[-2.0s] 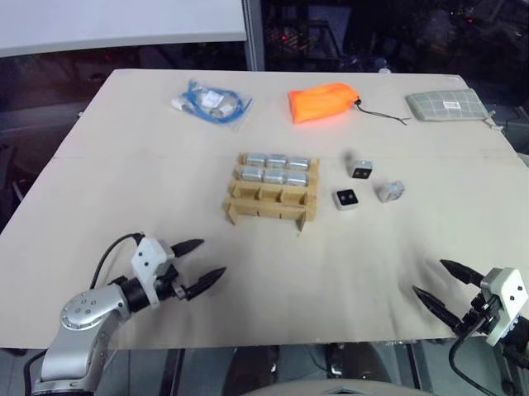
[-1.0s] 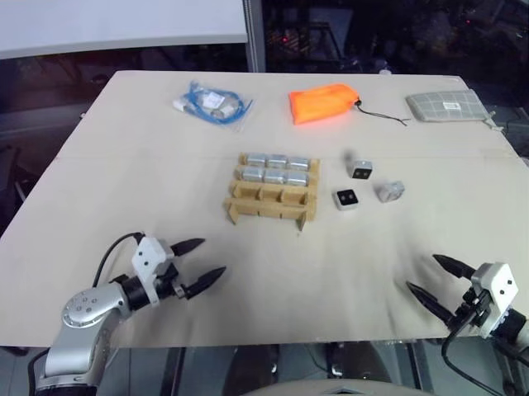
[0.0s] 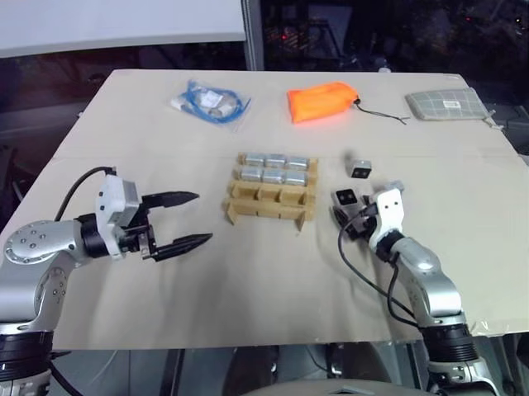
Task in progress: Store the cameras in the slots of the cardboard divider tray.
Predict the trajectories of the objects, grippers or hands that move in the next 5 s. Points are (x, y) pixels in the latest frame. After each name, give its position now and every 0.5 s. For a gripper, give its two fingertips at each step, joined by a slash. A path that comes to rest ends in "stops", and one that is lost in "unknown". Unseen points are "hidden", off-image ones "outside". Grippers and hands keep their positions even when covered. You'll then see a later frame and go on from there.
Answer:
small silver cube camera: (391, 191) (391, 191) (391, 191) (391, 191) (387, 193) (369, 206) (369, 221) (366, 222) (364, 220) (327, 200) (270, 172)
left gripper: (199, 196)/(212, 235) (202, 193)/(216, 232) (204, 191)/(218, 230) (204, 195)/(217, 233) (204, 194)/(217, 233) (207, 192)/(220, 232) (209, 192)/(220, 232) (211, 193)/(221, 234) (215, 198)/(218, 244) (203, 196)/(208, 241) (182, 191)/(190, 234)
right gripper: (333, 207)/(364, 196) (372, 217)/(407, 207) (371, 195)/(405, 186) (377, 189)/(402, 184) (373, 191)/(398, 185) (354, 205)/(381, 199) (356, 228)/(387, 212) (387, 240)/(396, 204) (363, 236)/(358, 202) (325, 210)/(324, 187) (268, 180)/(272, 163)

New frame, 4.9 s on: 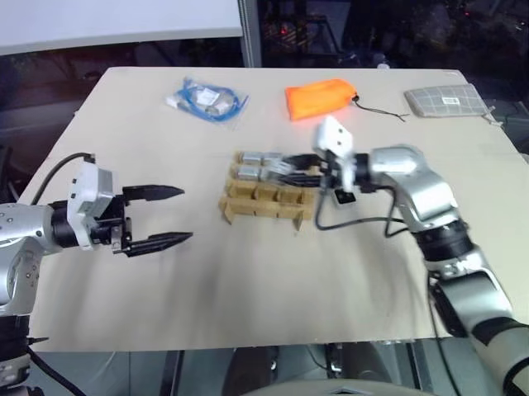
small silver cube camera: (277, 171) (243, 179) (237, 196) (237, 196) (236, 196) (236, 191) (232, 184) (231, 182) (233, 184) stops
left gripper: (185, 191)/(193, 234) (168, 190)/(179, 232) (168, 181)/(179, 224) (175, 179)/(185, 220) stops
right gripper: (276, 178)/(279, 161) (237, 189)/(241, 172) (241, 207)/(242, 186) (240, 208)/(241, 187) (240, 215)/(241, 186) (233, 200)/(237, 182) (227, 192)/(234, 176) (225, 191)/(232, 174) (229, 194)/(235, 176) stops

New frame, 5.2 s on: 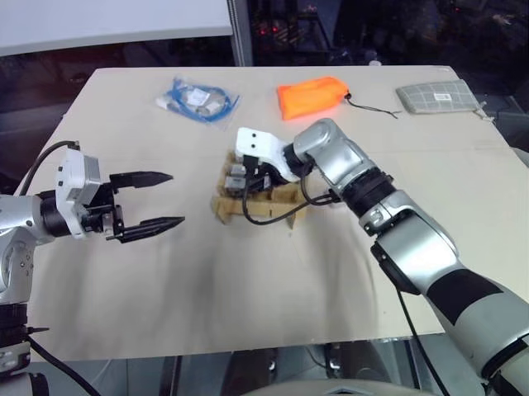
small silver cube camera: (336, 197) (337, 197) (338, 197) (339, 196) (339, 196) (338, 191) (314, 183) (287, 182) stops
left gripper: (174, 177)/(185, 219) (186, 175)/(196, 218) (201, 173)/(209, 217) (210, 171)/(216, 216) (207, 171)/(214, 215) (209, 167)/(218, 209) (242, 177)/(241, 191) (278, 177)/(270, 178) (277, 172)/(275, 180) (277, 176)/(274, 180) (280, 177)/(274, 180)
right gripper: (231, 195)/(235, 177) (268, 197)/(278, 183) (313, 198)/(331, 188) (334, 200)/(361, 192) (323, 205)/(354, 197) (326, 199)/(352, 189) (307, 195)/(326, 175) (282, 198)/(295, 167) stops

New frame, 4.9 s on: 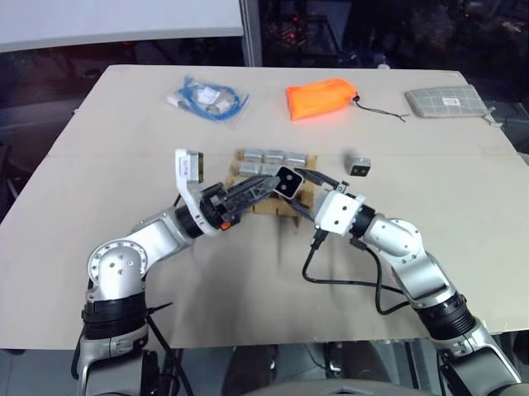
small silver cube camera: (287, 182) (285, 178) (284, 177) (281, 165) (277, 174) (275, 181) (277, 188) (274, 188) (270, 189) stops
small silver cube camera: (360, 167) (360, 167) (360, 167) (361, 167) (365, 167) (370, 167) (370, 167) (367, 167) (364, 166) (359, 166) (333, 173)
left gripper: (280, 178)/(274, 180) (280, 174)/(275, 180) (280, 172)/(275, 181) (278, 160)/(270, 161) (277, 171)/(273, 168) (274, 172)/(285, 189) (276, 172)/(273, 208) (257, 171)/(253, 211) (236, 169)/(233, 213) (222, 168)/(221, 214) (220, 164)/(220, 210)
right gripper: (283, 198)/(294, 168) (279, 195)/(291, 163) (278, 195)/(290, 162) (311, 211)/(328, 172) (345, 226)/(360, 184) (348, 241)/(359, 195) (346, 242)/(357, 196) (352, 219)/(364, 181) (358, 194)/(371, 164) (355, 179)/(369, 155) (330, 184)/(340, 162)

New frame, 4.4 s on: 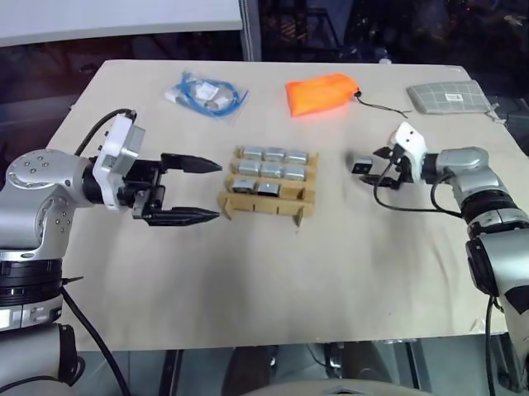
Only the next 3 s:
small silver cube camera: (362, 165) (336, 172) (311, 179) (284, 186) (293, 187) (294, 190) (295, 191)
left gripper: (222, 168)/(221, 215) (220, 164)/(220, 210) (218, 161)/(220, 206) (216, 158)/(218, 203) (216, 158)/(219, 203) (217, 161)/(220, 205) (211, 218)/(226, 254)
right gripper: (359, 178)/(373, 153) (333, 184)/(344, 161) (308, 189)/(314, 169) (283, 194)/(288, 176) (294, 194)/(300, 176) (301, 197)/(303, 169) (353, 242)/(365, 212)

